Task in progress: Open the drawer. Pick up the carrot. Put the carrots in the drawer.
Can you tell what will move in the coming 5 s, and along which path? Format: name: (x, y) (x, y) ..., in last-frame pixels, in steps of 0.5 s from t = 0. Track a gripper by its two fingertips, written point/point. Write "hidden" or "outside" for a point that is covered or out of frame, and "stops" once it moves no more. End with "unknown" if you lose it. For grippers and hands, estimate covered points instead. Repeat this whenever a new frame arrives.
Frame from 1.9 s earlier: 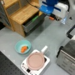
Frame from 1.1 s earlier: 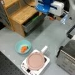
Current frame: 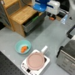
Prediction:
gripper: (41, 13)/(50, 16) (41, 13)/(50, 17) (41, 13)/(50, 17) (41, 13)/(50, 17) (41, 14)/(49, 18) (40, 16)/(48, 20) (39, 17)/(47, 21) (39, 17)/(46, 21) (38, 17)/(45, 21) (37, 18)/(44, 22) (36, 19)/(43, 23)

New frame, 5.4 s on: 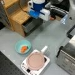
gray fabric drawer: (34, 22) (34, 22) (34, 22) (34, 22) (34, 22) (35, 22) (36, 23) (38, 23) stops
gripper: (35, 18)/(43, 22) (34, 18)/(42, 22) (34, 18)/(42, 22) (34, 18)/(42, 21) (36, 22)/(43, 26) (36, 22)/(43, 26) (38, 22)/(46, 26) (43, 23)/(51, 28) (43, 24)/(51, 28) (43, 25)/(51, 29) (43, 25)/(51, 29)

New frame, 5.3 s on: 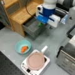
gripper: (42, 24)/(50, 28) (41, 21)/(49, 26) (40, 21)/(47, 26) (35, 22)/(43, 27) (32, 24)/(40, 29) (30, 27)/(38, 32) (28, 29)/(36, 34) (26, 31)/(34, 36) (24, 34)/(31, 39) (19, 37)/(26, 42) (19, 37)/(26, 43)

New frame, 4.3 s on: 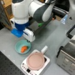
gripper: (21, 36)/(28, 41) (19, 37)/(26, 43) (20, 38)/(27, 44) (20, 40)/(27, 45) (20, 41)/(27, 46) (20, 41)/(26, 47) (19, 43)/(26, 48) (19, 43)/(26, 48) (20, 43)/(26, 48) (20, 43)/(26, 49) (20, 44)/(26, 49)

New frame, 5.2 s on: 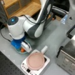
orange toy carrot: (24, 49) (24, 49) (24, 49) (23, 49) (23, 49) (23, 49) (24, 46) (25, 45) (27, 42) (30, 40) (29, 36)
gripper: (20, 45)/(26, 50) (20, 45)/(26, 51) (20, 45)/(26, 51) (21, 48)/(25, 51) (21, 48)/(24, 51) (22, 47)/(25, 50) (23, 45)/(25, 47) (23, 43)/(26, 45) (26, 40)/(29, 42) (28, 39)/(32, 41) (26, 34)/(31, 35)

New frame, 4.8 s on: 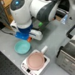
orange toy carrot: (30, 38) (28, 32) (29, 34) (32, 34) (39, 33) (40, 32) (41, 29) (42, 29) (42, 29) (41, 27) (39, 26)
gripper: (27, 37)/(32, 38) (25, 30)/(30, 31) (25, 33)/(30, 33) (28, 33)/(34, 33) (35, 32)/(40, 32) (37, 31)/(41, 31) (38, 29)/(42, 28) (38, 30)/(42, 28) (40, 30)/(43, 28) (38, 28)/(41, 26) (36, 27)/(39, 25)

